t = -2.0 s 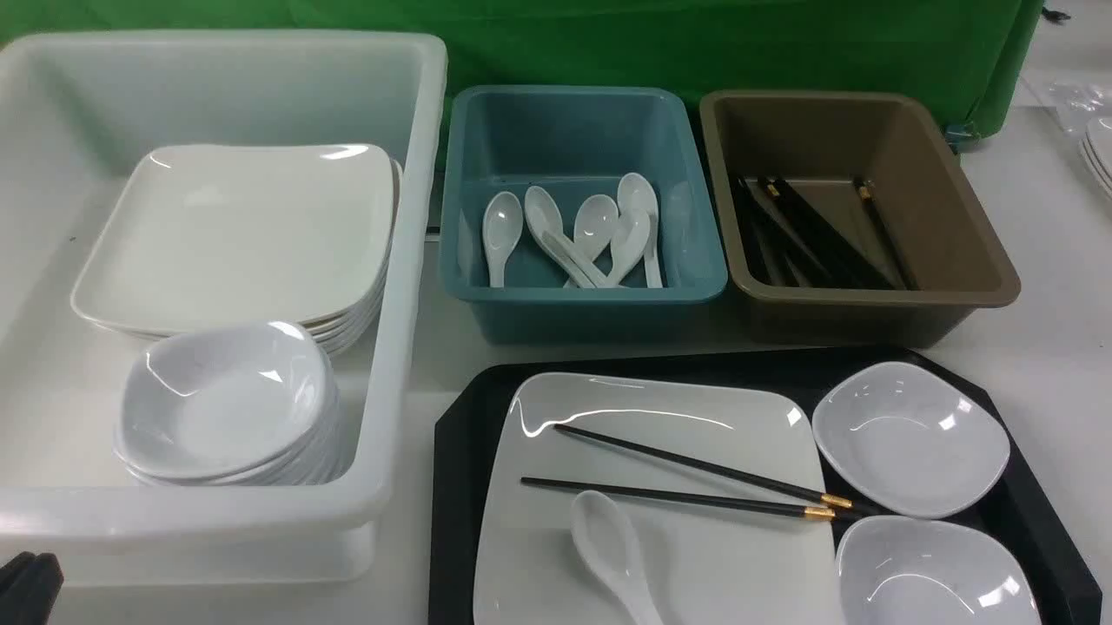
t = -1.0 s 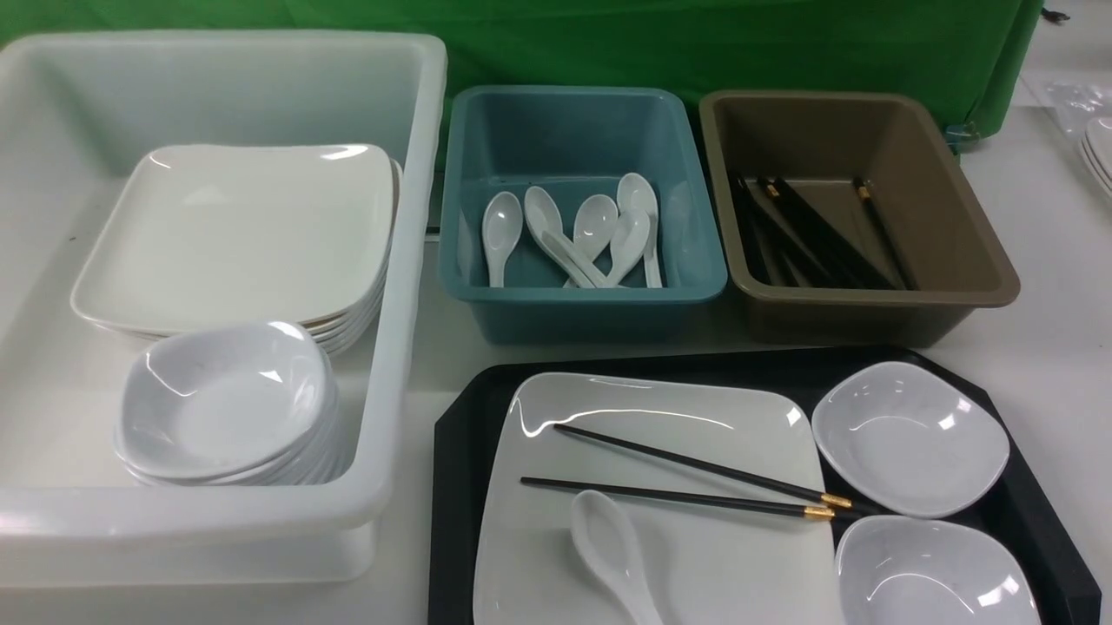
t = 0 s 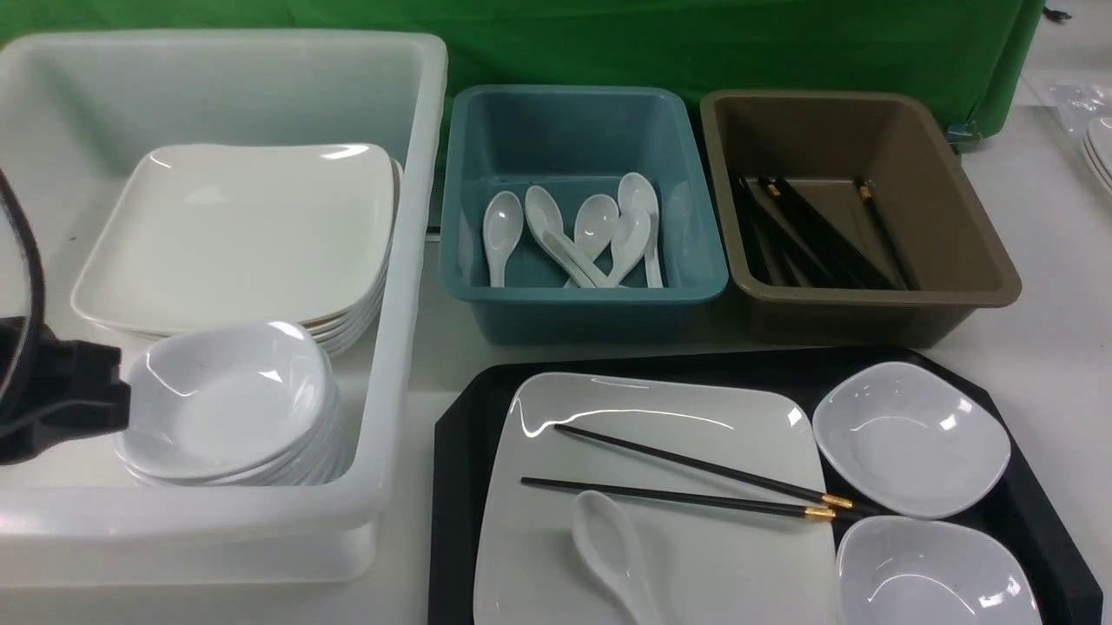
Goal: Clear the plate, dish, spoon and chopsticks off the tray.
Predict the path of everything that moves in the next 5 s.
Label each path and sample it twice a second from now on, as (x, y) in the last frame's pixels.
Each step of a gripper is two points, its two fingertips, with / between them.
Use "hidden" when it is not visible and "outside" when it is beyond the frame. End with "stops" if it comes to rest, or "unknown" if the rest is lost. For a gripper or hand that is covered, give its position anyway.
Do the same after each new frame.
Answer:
pair of black chopsticks: (702, 484) (702, 484) (703, 481) (708, 460) (702, 360) (745, 300) (802, 250) (813, 240) stops
white soup spoon: (617, 561) (617, 561) (617, 561) (617, 561) (617, 561) (617, 561) (617, 561) (617, 561) (617, 561) (617, 561) (660, 508)
robot's left gripper: (77, 397)/(80, 397) (80, 415)/(83, 415) (80, 420)/(83, 420) (89, 419)/(92, 419) (91, 401)/(94, 401) (132, 351)/(135, 351) (330, 468)/(330, 468) (549, 543)/(560, 547) (607, 589)/(689, 602) (636, 610)/(670, 615) (642, 555)/(659, 560)
robot's right gripper: outside (764, 492)/(806, 428) (714, 535)/(749, 471) (711, 504)/(721, 489) (701, 426)/(713, 410) (826, 80)/(845, 74) (801, 156)/(833, 148) (972, 160)/(992, 154) outside outside outside

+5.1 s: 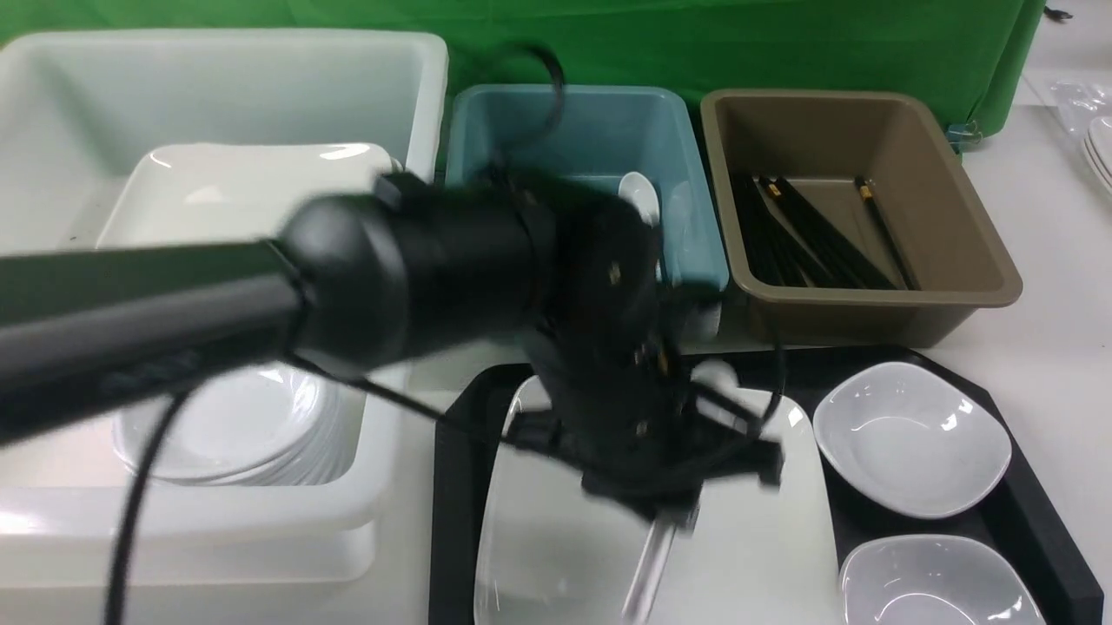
white soup spoon: (671, 495) (615, 302) (573, 161) (589, 227) stops
small white dish: (942, 608) (942, 608) (942, 608) (942, 608) (942, 608) (942, 608) (942, 608) (941, 605) (939, 601) (824, 326) (365, 215)
robot's left gripper: (662, 506)/(679, 510) (617, 115)/(632, 114) (539, 133)/(584, 128) (506, 94)/(516, 95) (560, 306)/(560, 306) (574, 392)/(581, 396) (514, 310)/(522, 313) (199, 312)/(208, 312) (121, 304)/(132, 304) outside/(10, 286) outside
robot's right gripper: outside outside outside outside outside outside outside outside outside (861, 348)/(870, 340) (317, 232)/(325, 221)

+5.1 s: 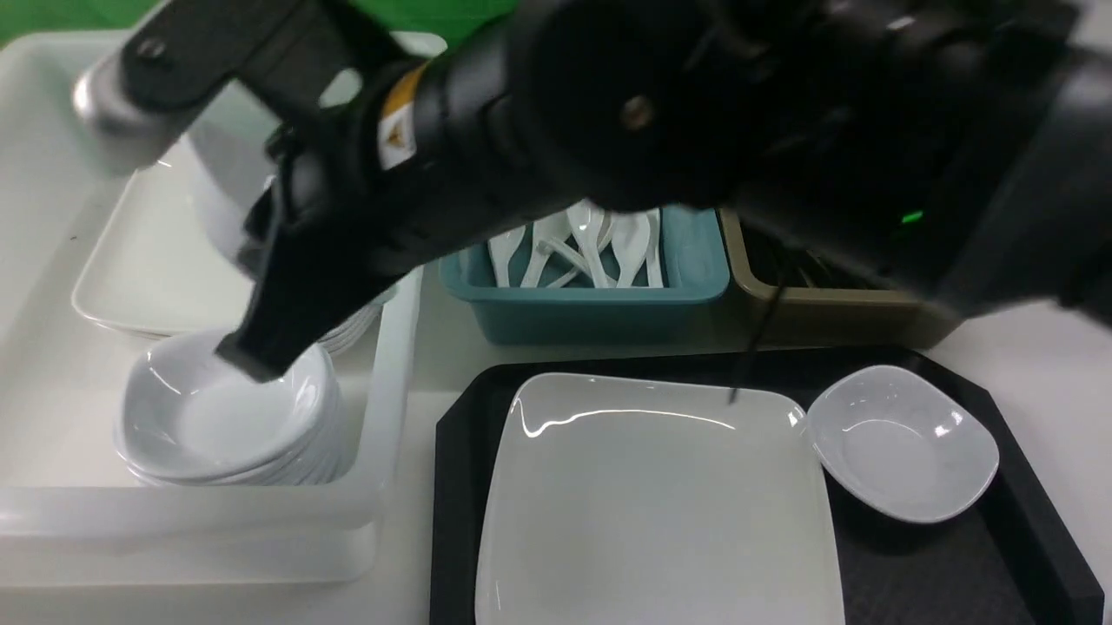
small white dish: (257, 205) (219, 385) (222, 394) stops
small white dish: (902, 443) hidden (902, 443) (902, 443) (902, 443) (916, 442) (879, 372) (537, 302) (224, 311) (219, 379) (218, 381)
robot's left gripper: outside outside outside (226, 306)/(236, 307) (239, 306)/(248, 308) (237, 311)/(246, 312) (197, 319)/(207, 320) outside outside outside (187, 308)/(197, 308)
robot's right gripper: (241, 265)/(249, 254) (164, 436)/(176, 407) (242, 429)/(291, 326) (910, 373)/(924, 356) (874, 522)/(922, 463) (863, 525)/(881, 498) (878, 448)/(884, 440) (544, 280)/(551, 270) (151, 363)/(157, 352) (137, 431)/(189, 343) (748, 142)/(751, 139)

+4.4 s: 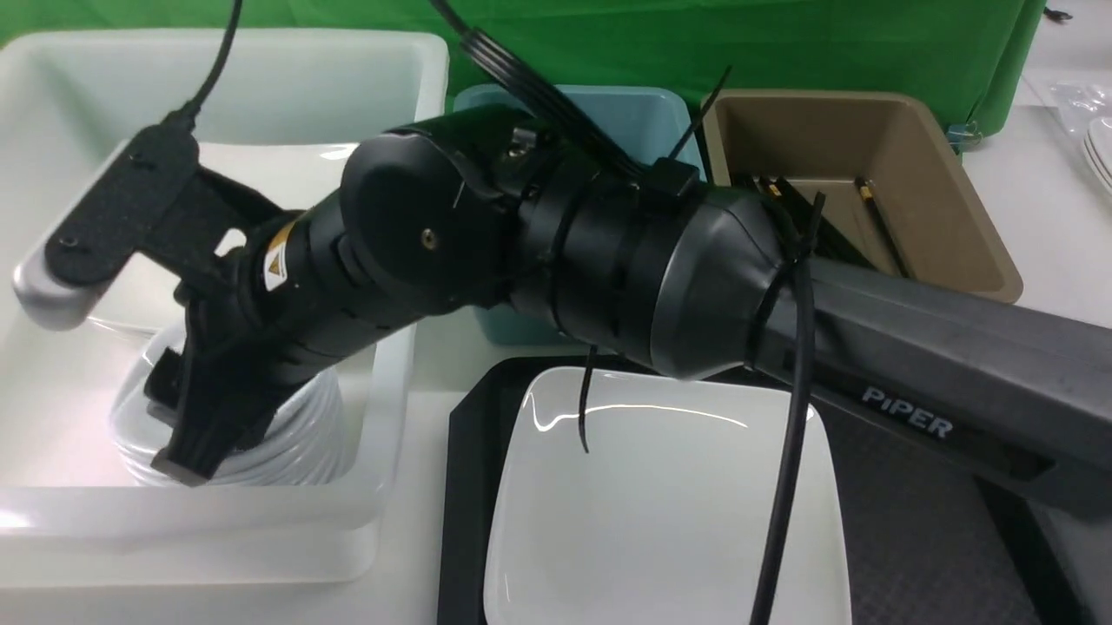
white square plate: (667, 514) (667, 514) (667, 514) (671, 515) (723, 521) (817, 533) (817, 533) (817, 533) (817, 533) (837, 521) (775, 455)
robot's left gripper: outside (72, 287)/(82, 286) (398, 443)/(407, 446) (462, 476)/(470, 479) (461, 478)/(470, 481) (486, 458)/(495, 460) (621, 345)/(633, 348) (624, 374)/(685, 390) (656, 427)/(699, 439) (682, 403)/(694, 407) (665, 269)/(668, 269)
robot's right gripper: (144, 419)/(179, 356) (588, 185)/(594, 176) (913, 406)/(932, 400) (806, 498)/(869, 490) (855, 496)/(865, 495) (960, 519)/(1009, 512) (1086, 460)/outside outside outside stops

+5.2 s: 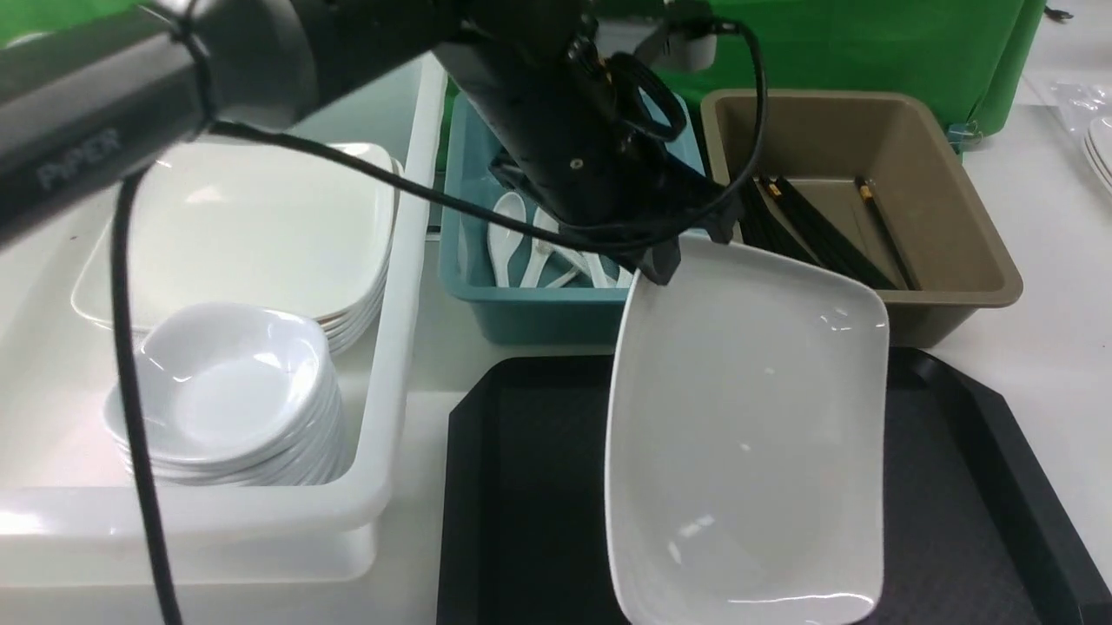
white square plate: (747, 437) (698, 413) (677, 315) (465, 129) (217, 23) (162, 109) (174, 172) (226, 196) (242, 223) stops
robot's left gripper: (650, 244)/(653, 245) (612, 209)/(615, 210) (595, 128)/(598, 129) outside outside outside outside (65, 241)/(69, 239) (48, 282)/(95, 265) (72, 130)/(98, 125) (283, 29)/(283, 29)

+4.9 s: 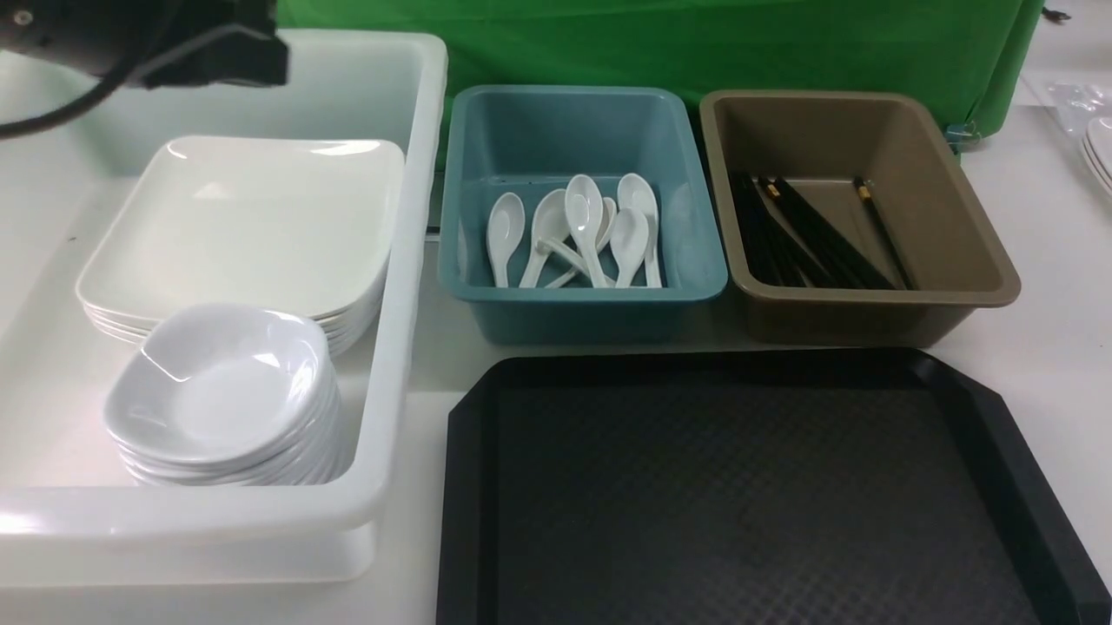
robot's left gripper: (256, 52)/(256, 52) (181, 153)/(181, 153) (66, 416)/(68, 417) (48, 408)/(50, 408) outside (7, 561)/(9, 561) stops

